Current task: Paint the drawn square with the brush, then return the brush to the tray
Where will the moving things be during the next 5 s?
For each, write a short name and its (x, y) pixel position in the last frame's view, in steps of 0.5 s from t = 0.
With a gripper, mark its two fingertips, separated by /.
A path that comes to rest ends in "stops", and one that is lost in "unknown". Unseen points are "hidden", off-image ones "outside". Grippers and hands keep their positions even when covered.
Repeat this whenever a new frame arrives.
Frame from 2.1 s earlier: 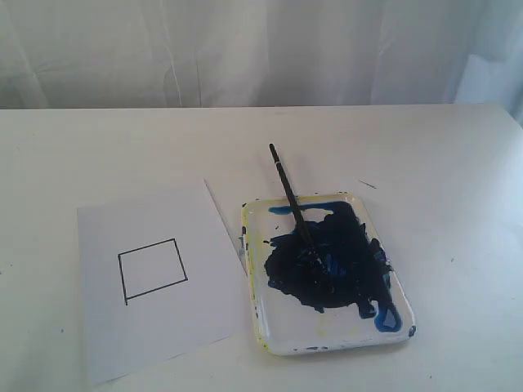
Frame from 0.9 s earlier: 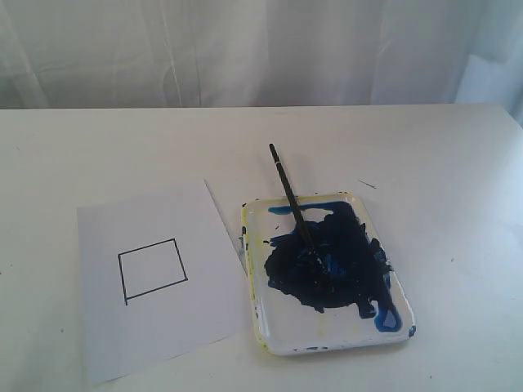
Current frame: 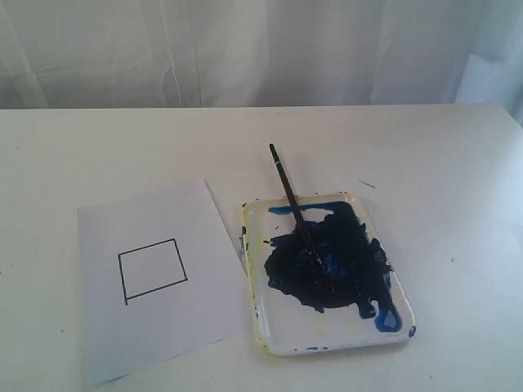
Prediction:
robot's left gripper: outside outside outside (12, 190)/(15, 189) (45, 207)/(48, 207) (63, 225)/(67, 225) (84, 231)/(87, 231) (96, 229)/(98, 229) (98, 219)/(100, 219) (100, 223)/(103, 223) (100, 223)/(103, 223)
robot's right gripper: outside outside outside outside outside (500, 54)/(501, 54) (430, 79)/(430, 79) (333, 132)/(360, 124) (321, 132)/(348, 127) (315, 130)/(347, 122) (280, 154)/(318, 140)

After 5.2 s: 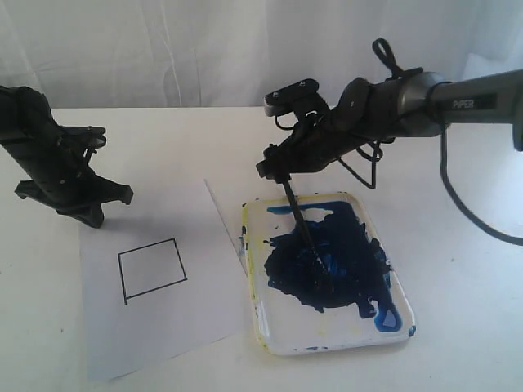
black paintbrush: (302, 223) (302, 223) (309, 222) (321, 219) (335, 215) (346, 213) (352, 212) stops
robot's right gripper: (269, 172)/(304, 158) (267, 183)/(301, 169) (289, 180)/(325, 171) (312, 181)/(348, 174) (334, 181)/(370, 178) (350, 184)/(388, 181) (361, 177)/(400, 174) (382, 151)/(406, 125) (375, 177)/(368, 140) (386, 197)/(373, 161) (372, 204)/(360, 171)

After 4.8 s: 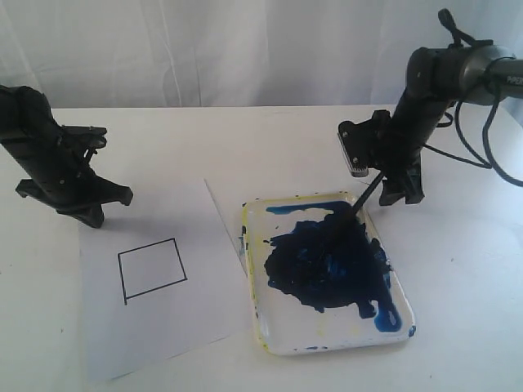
black paintbrush: (352, 212) (351, 212) (350, 212) (352, 214) (354, 216) (355, 217) (356, 218) (358, 205) (352, 191) (315, 185) (271, 197)
robot's right gripper: (383, 204)/(370, 169) (368, 204)/(356, 171) (376, 211)/(361, 178) (377, 210)/(365, 185) (379, 211)/(370, 192) (380, 214)/(371, 196) (381, 217)/(372, 198) (385, 213)/(381, 207) (402, 188)/(399, 182) (361, 180)/(357, 174) (289, 186)/(285, 179)

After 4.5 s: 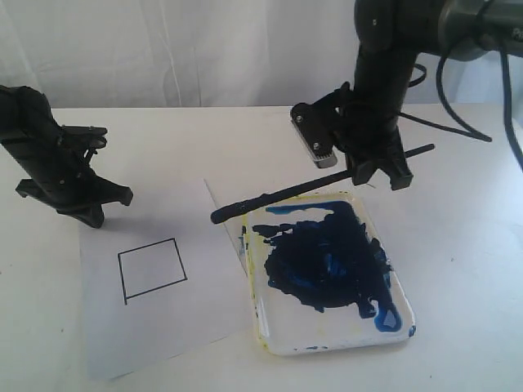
black paintbrush: (315, 185) (271, 197) (228, 210) (216, 212) (212, 211) (207, 205) (204, 208) (212, 215) (214, 213) (223, 211) (235, 207)
robot's right gripper: (361, 180)/(357, 174) (289, 186)/(285, 179) (268, 200)/(263, 193) (257, 200)/(254, 193) (253, 199)/(250, 192) (247, 193)/(243, 187) (245, 195)/(241, 189) (251, 203)/(247, 197) (254, 201)/(250, 195) (260, 203)/(256, 196) (276, 197)/(272, 191)

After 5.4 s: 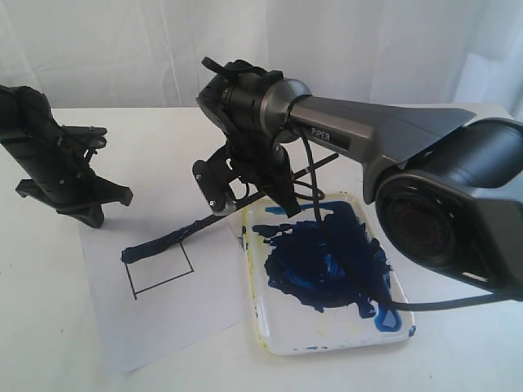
black paintbrush: (246, 201) (249, 199) (252, 190) (253, 190) (253, 191) (253, 191) (253, 191) (255, 193) (245, 190) (234, 200) (227, 213)
robot's right gripper: (282, 193)/(278, 187) (285, 190)/(281, 184) (288, 179)/(284, 173) (290, 179)/(286, 172) (291, 179)/(287, 172) (287, 183)/(284, 176) (288, 183)/(284, 176) (292, 182)/(289, 176) (285, 171)/(281, 164) (270, 200)/(267, 194) (263, 213)/(259, 206)

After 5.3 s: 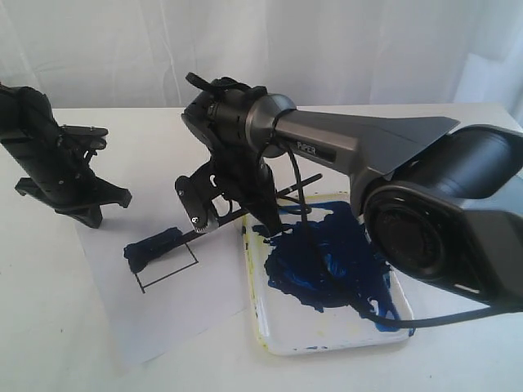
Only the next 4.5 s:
black paintbrush: (222, 220) (224, 220) (227, 221) (227, 223) (222, 224) (220, 228) (217, 232) (219, 234) (229, 228) (238, 211)
paper with drawn square: (170, 262) (169, 263) (168, 263) (166, 266) (163, 269) (162, 269) (161, 270) (161, 270) (166, 265) (169, 259)
robot's right gripper: (264, 209)/(260, 203) (261, 202)/(258, 195) (271, 209)/(267, 203) (267, 211)/(262, 205) (264, 213)/(259, 207) (267, 212)/(263, 206) (262, 217)/(258, 211) (263, 219)/(259, 213) (270, 217)/(266, 211) (271, 202)/(268, 196)

